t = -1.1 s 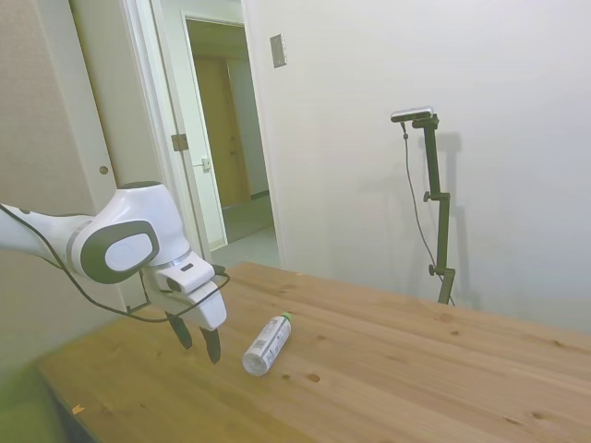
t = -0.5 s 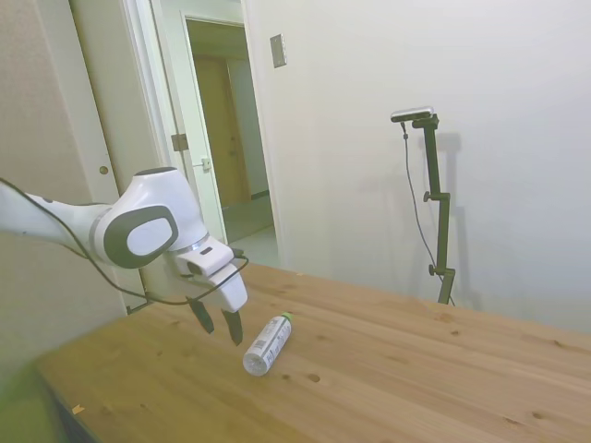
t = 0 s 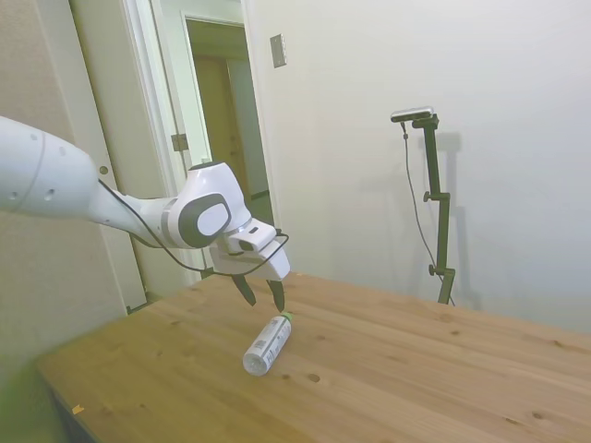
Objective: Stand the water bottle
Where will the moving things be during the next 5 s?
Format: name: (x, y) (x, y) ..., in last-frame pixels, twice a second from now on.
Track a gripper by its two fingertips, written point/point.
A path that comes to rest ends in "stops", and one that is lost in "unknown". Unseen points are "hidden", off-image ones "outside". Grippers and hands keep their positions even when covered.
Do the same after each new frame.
white bottle with green cap: (268, 344) (268, 344) (268, 344) (266, 345) (264, 345) (263, 335) (276, 314) (297, 299) (306, 311) (311, 303) (313, 304)
gripper: (281, 307)/(256, 302) (298, 311)/(274, 307) (301, 324)/(277, 320) (300, 327)/(280, 323) (294, 329)/(284, 327) (301, 319)/(296, 316) (299, 288)/(295, 286) (312, 259)/(309, 257) (314, 274)/(313, 272) (314, 274)/(314, 272) (315, 265)/(314, 263)

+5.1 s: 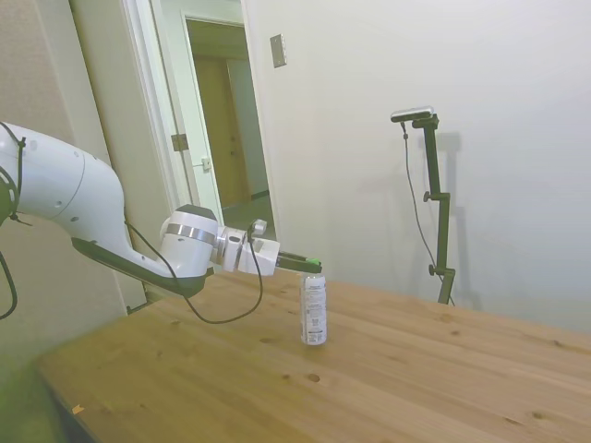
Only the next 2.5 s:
gripper: (316, 266)/(315, 264) (321, 271)/(320, 268) (318, 273)/(318, 270) (316, 271)/(315, 265) (292, 269)/(288, 260) (267, 278)/(255, 270)

